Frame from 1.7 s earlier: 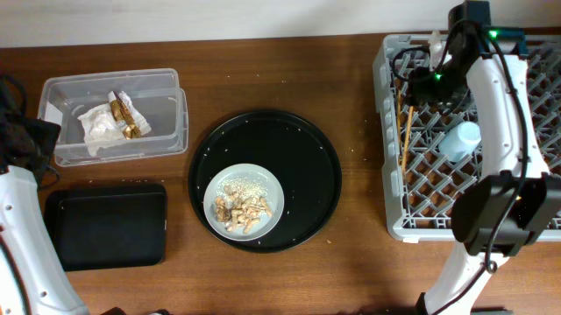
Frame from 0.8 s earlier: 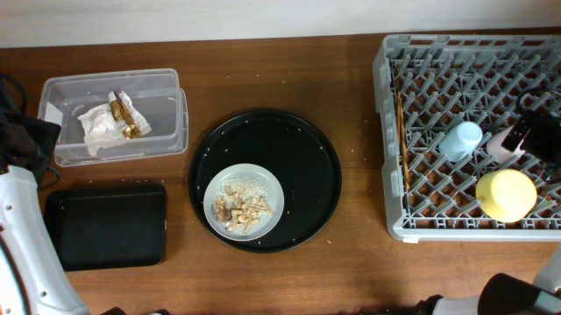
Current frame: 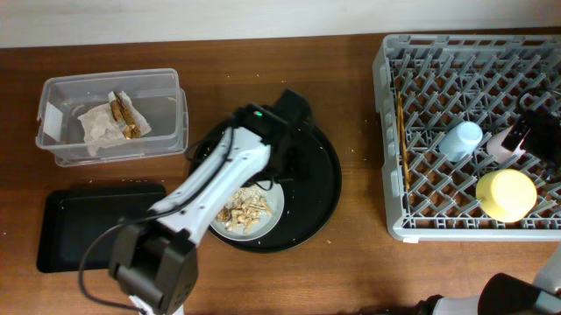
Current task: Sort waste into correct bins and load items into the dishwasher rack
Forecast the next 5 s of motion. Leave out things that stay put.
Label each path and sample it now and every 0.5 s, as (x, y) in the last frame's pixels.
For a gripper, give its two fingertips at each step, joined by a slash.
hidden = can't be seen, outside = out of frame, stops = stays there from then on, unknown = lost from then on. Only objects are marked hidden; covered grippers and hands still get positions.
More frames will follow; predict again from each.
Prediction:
small grey plate: (244, 201) (244, 201) (240, 200) (230, 195) (191, 190) (125, 187) (114, 193) (111, 200) (120, 198) (123, 193) (200, 185)
rice and food scraps: (243, 207) (243, 207) (239, 205) (229, 201) (191, 196) (127, 191) (109, 206) (102, 224) stops
robot's left gripper: (252, 176)/(296, 169) (270, 191)/(296, 189) (278, 193)/(290, 192) (274, 196)/(274, 196) (237, 177)/(237, 177) (151, 151)/(151, 151) (134, 154)/(134, 154) (107, 161)/(107, 161) (101, 163)/(101, 163) (104, 160)/(104, 160) (282, 160)/(282, 160)

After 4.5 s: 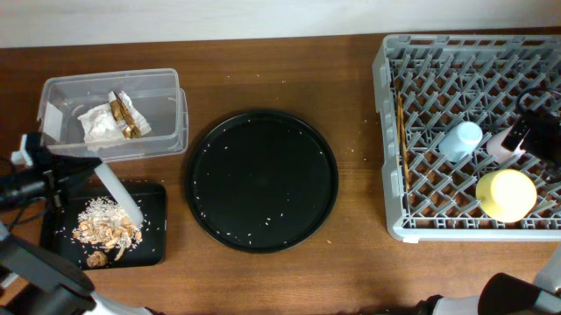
small grey plate: (118, 193) (195, 186) (251, 180) (251, 180) (251, 180) (254, 181) (330, 131) (423, 64) (409, 66) stops
robot's left gripper: (100, 162)/(100, 162) (282, 159)/(282, 159) (270, 172)/(295, 172) (90, 168)/(129, 135) (76, 176)/(114, 140) stops
robot's right gripper: (508, 145)/(558, 175) (507, 145)/(558, 175) (507, 145)/(558, 175) (507, 145)/(558, 175) (322, 137)/(359, 134) (284, 187)/(291, 187) (407, 77)/(407, 77) (463, 57)/(464, 57) (416, 64)/(450, 71) (417, 189)/(474, 199) (359, 173)/(400, 171)

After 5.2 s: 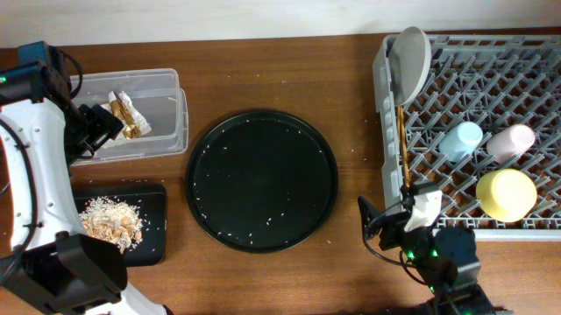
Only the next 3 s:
robot's left gripper: (76, 174)/(113, 139) (76, 174)/(113, 138) (76, 174)/(113, 138) (133, 173)/(174, 148) (143, 205)/(185, 192) (139, 202)/(187, 199) (141, 202)/(189, 200)
robot's right gripper: (360, 196)/(399, 187) (387, 192)/(431, 186) stops

